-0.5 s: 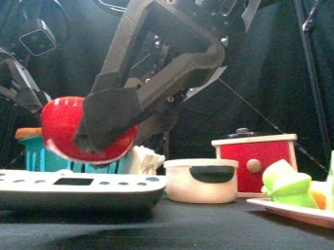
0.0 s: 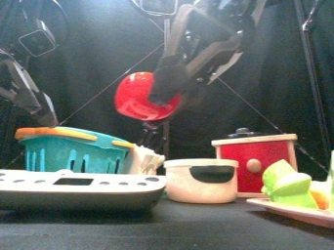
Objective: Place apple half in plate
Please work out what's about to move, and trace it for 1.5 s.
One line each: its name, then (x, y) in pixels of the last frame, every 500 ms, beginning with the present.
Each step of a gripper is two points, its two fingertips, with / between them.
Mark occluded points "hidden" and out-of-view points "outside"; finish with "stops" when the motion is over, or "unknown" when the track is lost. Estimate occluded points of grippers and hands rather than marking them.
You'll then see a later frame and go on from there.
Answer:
red apple half: (148, 97) (279, 109) hidden hidden
right gripper: (155, 100)/(165, 109) (314, 109)/(262, 111) outside outside

